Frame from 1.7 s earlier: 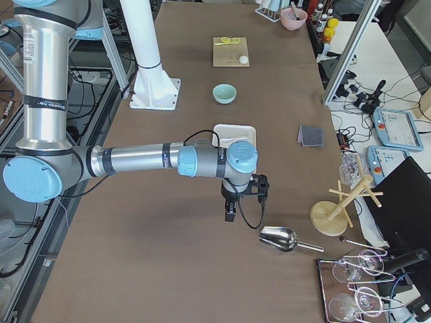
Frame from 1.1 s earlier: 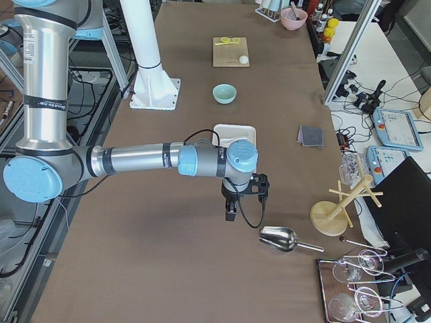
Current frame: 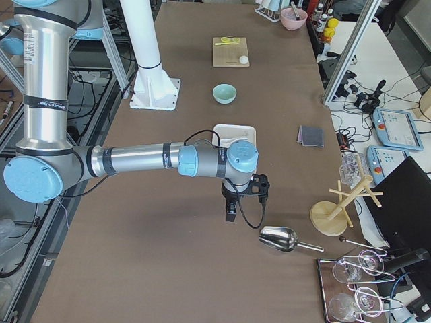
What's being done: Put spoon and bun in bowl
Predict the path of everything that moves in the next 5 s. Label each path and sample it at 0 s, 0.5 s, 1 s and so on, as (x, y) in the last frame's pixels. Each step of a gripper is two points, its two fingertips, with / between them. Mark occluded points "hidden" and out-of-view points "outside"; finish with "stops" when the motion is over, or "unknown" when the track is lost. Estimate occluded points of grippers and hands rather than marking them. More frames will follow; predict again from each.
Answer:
white spoon: (230, 141) (230, 141) (230, 141) (230, 141) (230, 141) (230, 141) (230, 141) (230, 141) (230, 140) (231, 138) (233, 126)
left gripper: (230, 222)/(231, 218) (243, 204)/(243, 200) (256, 186)/(255, 182) (261, 168)/(260, 165) (257, 157)/(256, 154) (250, 149)/(248, 146) (244, 144)/(242, 141) (242, 144)/(240, 141) (240, 143)/(238, 140) (239, 140)/(238, 137) (240, 128)/(239, 126)
right gripper: outside outside outside (247, 9)/(246, 7) (248, 13)/(248, 11) (250, 21)/(252, 17) (251, 27)/(255, 22) (251, 28)/(256, 23) (251, 29)/(256, 24) (251, 28)/(256, 24) (247, 36)/(252, 32)

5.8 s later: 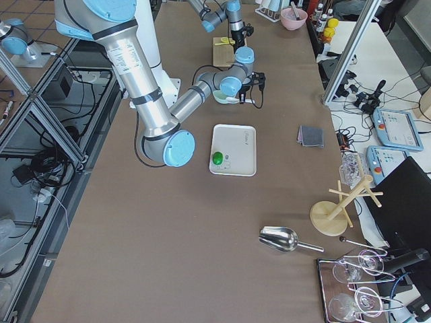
white spoon: (238, 100) (235, 94) (232, 90) (229, 91) (228, 92) (228, 93) stops
white bun: hidden hidden hidden (252, 52) hidden hidden hidden hidden hidden hidden (220, 95)
left gripper: (242, 104)/(242, 101) (238, 98)/(237, 95) (233, 93)/(233, 91) (229, 93)/(229, 90) (230, 94)/(230, 91) (235, 96)/(235, 93) (239, 98)/(239, 95) (244, 101)/(244, 98) (248, 106)/(248, 103) (252, 110)/(252, 107) (251, 133)/(251, 129)
right gripper: (238, 56)/(243, 52) (238, 58)/(243, 54) (239, 58)/(244, 55) (245, 55)/(249, 51) (244, 55)/(248, 51) (239, 58)/(243, 54) (234, 61)/(238, 57) (227, 66)/(232, 62) (220, 74)/(225, 70) (218, 78)/(222, 75) outside

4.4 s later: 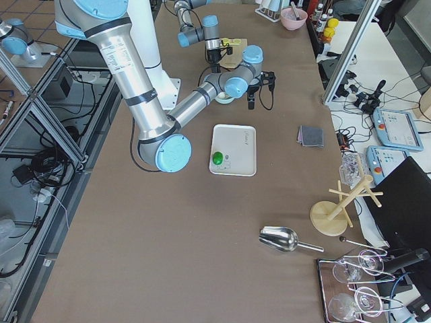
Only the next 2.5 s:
left gripper: (251, 110)/(251, 106) (251, 125)/(251, 122) (248, 158)/(248, 154) (245, 191)/(245, 187) (244, 202)/(244, 198) (243, 211)/(243, 207)

